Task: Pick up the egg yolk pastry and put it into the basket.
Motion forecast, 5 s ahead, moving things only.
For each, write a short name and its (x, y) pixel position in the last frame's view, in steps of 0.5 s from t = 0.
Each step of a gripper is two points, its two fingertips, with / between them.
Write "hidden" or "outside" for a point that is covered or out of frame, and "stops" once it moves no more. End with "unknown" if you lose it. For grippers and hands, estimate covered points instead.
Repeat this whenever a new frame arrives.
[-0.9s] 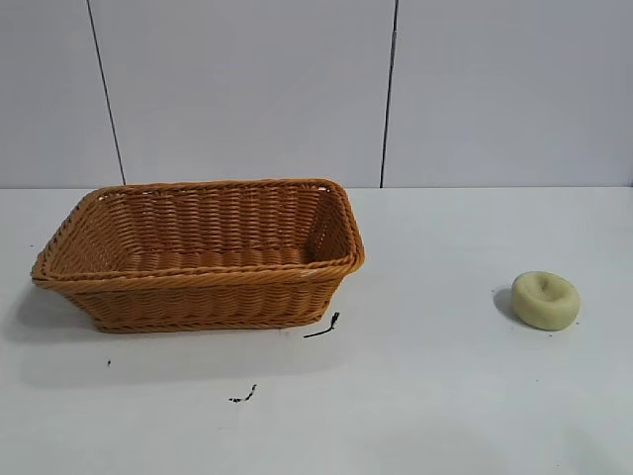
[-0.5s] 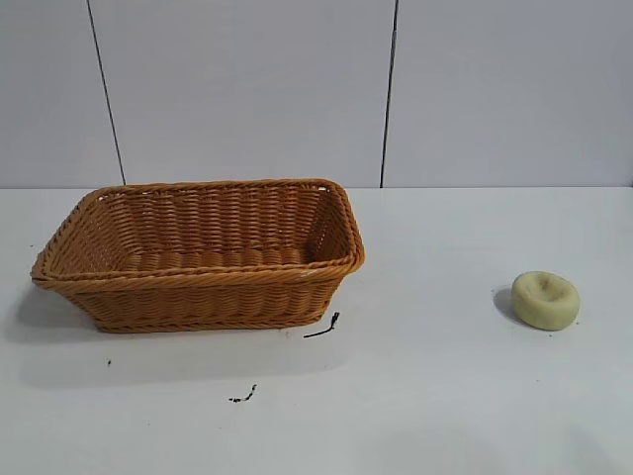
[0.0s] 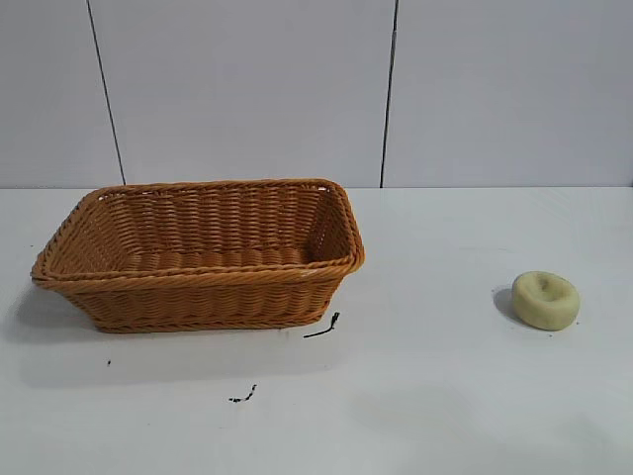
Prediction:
pale yellow egg yolk pastry: (545, 300) (545, 300) (545, 300) (545, 300) (545, 300) (544, 301) (543, 271) (542, 205) (466, 109) (307, 102) (271, 178)
robot's right gripper: outside outside (571, 227)/outside (510, 257)/(568, 256) (504, 288)/(560, 288) (518, 304)/(553, 303) (526, 296)/(545, 296) (531, 267)/(541, 267) (480, 89)/(489, 89) (266, 107)/(275, 106) (229, 229)/(237, 227)

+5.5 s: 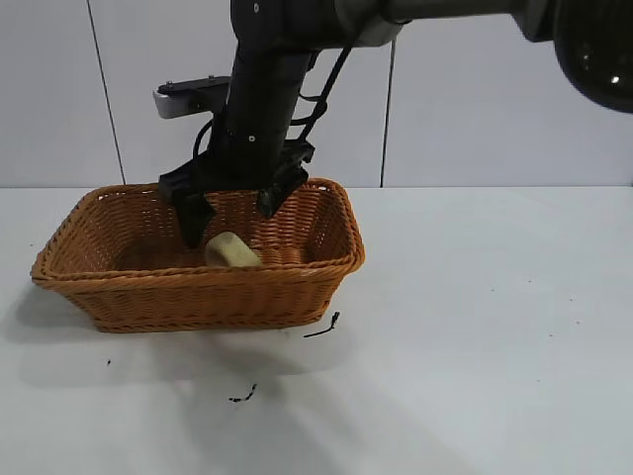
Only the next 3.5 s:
robot's right gripper: (204, 232)/(251, 218) (278, 121)/(326, 115) (456, 119)/(505, 117) (495, 128)/(548, 128) (599, 87)/outside outside stops

